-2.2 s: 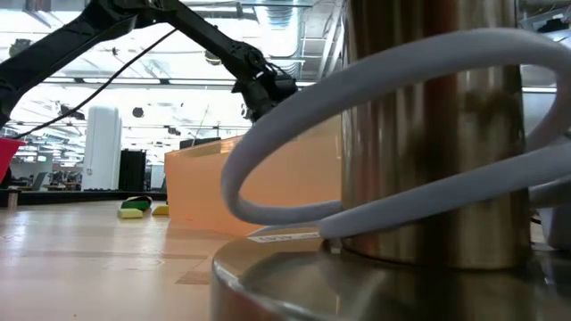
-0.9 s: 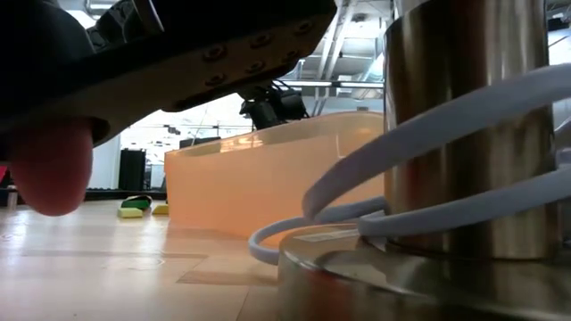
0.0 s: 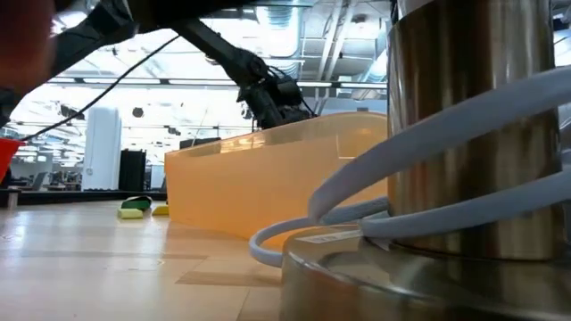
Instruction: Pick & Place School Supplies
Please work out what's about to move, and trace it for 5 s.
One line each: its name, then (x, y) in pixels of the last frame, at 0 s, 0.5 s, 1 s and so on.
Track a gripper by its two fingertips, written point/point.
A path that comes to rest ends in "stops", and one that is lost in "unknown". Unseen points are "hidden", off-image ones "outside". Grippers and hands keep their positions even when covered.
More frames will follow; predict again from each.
brass lamp with white cord: (475, 160) (475, 160) (475, 160) (475, 160) (475, 160) (485, 161) (500, 162) (500, 162) (500, 162) (410, 163) (299, 164)
robot's left gripper: (298, 170)/(304, 165) (280, 96)/(286, 87) (248, 41)/(255, 27) (237, 31)/(243, 18) (236, 54)/(240, 44) (221, 40)/(225, 33) (185, 49)/(189, 42) (183, 49)/(187, 41) (185, 46)/(188, 38) (185, 46)/(189, 38) (191, 52)/(194, 45)
robot's right gripper: outside (354, 43)/(355, 54) (328, 114)/(329, 118) (314, 114)/(314, 114) (296, 74)/(296, 74) (263, 107)/(263, 107) (246, 91)/(246, 91) (329, 103)/(329, 103) (339, 137)/(339, 137) (311, 140)/(311, 140) (273, 130)/(273, 130)

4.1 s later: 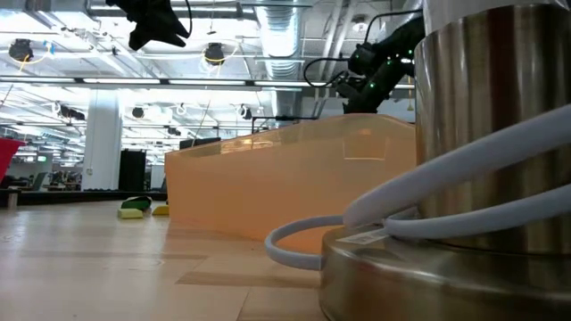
brass lamp with white cord: (500, 162) (388, 163) (277, 164) (165, 165) stops
robot's left gripper: (185, 45)/(188, 38) (186, 46)/(189, 38) (191, 52)/(194, 45) (192, 50)/(195, 43) (191, 51)/(195, 44) (191, 51)/(195, 44) (191, 51)/(195, 44) (192, 51)/(195, 44) (193, 50)/(196, 43) (194, 48)/(197, 40) (201, 38)/(203, 29)
robot's right gripper: (333, 137)/(333, 137) (304, 136)/(304, 136) (277, 129)/(277, 129) (322, 135)/(322, 135) (312, 153)/(313, 153) (314, 169)/(314, 169) (297, 173)/(297, 173) (290, 184)/(290, 184) (294, 186)/(294, 186) (307, 193)/(307, 193) (313, 151)/(313, 151)

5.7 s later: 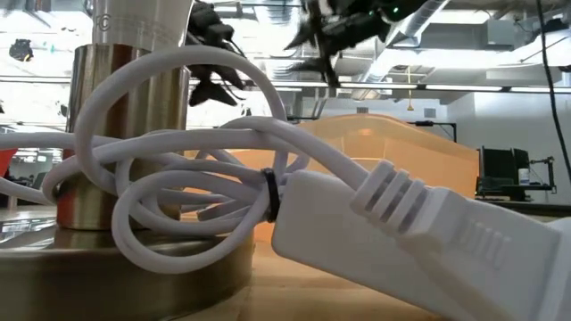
robot's left gripper: (238, 104)/(245, 89) (277, 153)/(286, 141) (293, 173)/(304, 163) (286, 193)/(297, 185) (284, 195)/(292, 191) (289, 192)/(289, 192) (309, 134)/(309, 134) (317, 166)/(317, 166) (312, 179)/(312, 179) (295, 177)/(295, 177) (317, 164)/(317, 164)
robot's right gripper: (280, 54)/(286, 70) outside/(316, 10) outside/(319, 2) outside/(319, 0) outside outside outside outside outside outside outside

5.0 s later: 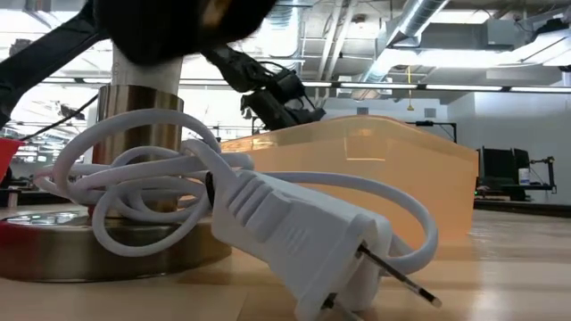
brass lamp with white cord: (165, 169) (153, 174) (97, 174) (62, 174) stops
robot's left gripper: (317, 164)/(317, 164) (307, 180)/(307, 180) (285, 178)/(285, 178) (290, 29)/(290, 29) outside outside outside outside outside outside outside
robot's right gripper: outside outside outside (328, 28)/(328, 29) (313, 160)/(313, 160) (314, 191)/(314, 191) (316, 194)/(316, 194) (289, 176)/(289, 176) (315, 169)/(315, 169) (326, 196)/(326, 196) (333, 200)/(333, 200)

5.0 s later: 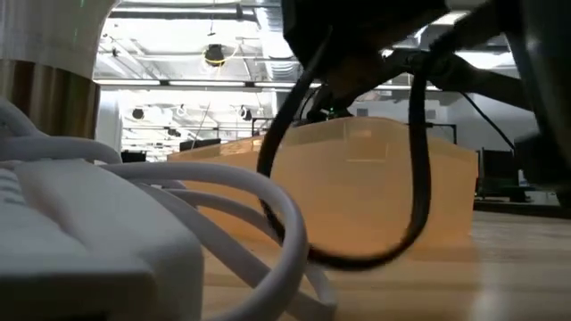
robot's left gripper: outside outside outside outside (240, 50)/(241, 45) (227, 137)/(241, 124) (208, 165)/(226, 156) (202, 192)/(221, 187) (199, 209)/(213, 207) (223, 188)/(228, 186) (268, 59)/(270, 52)
robot's right gripper: (333, 200)/(333, 200) (334, 207)/(334, 207) (303, 180)/(303, 180) (304, 130)/(304, 130) (339, 5)/(339, 5) outside outside outside outside outside outside

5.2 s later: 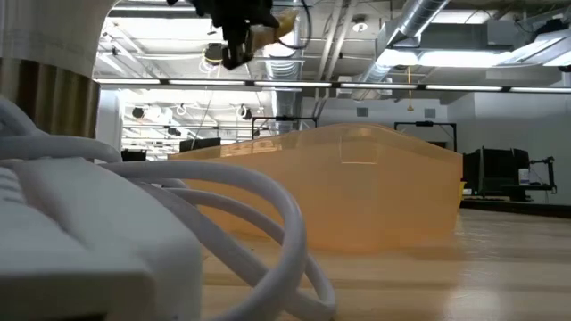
yellow and beige packet: (268, 33) (283, 126) hidden hidden hidden hidden hidden hidden hidden hidden hidden
robot's left gripper: (275, 42)/(275, 34) (275, 153)/(277, 141) (267, 110)/(268, 83) (186, 113)/(171, 108) (143, 159)/(122, 153) (153, 173)/(133, 169) (151, 195)/(128, 191) (152, 210)/(130, 206) (141, 217)/(139, 216) (155, 178)/(154, 178) (203, 111)/(202, 111)

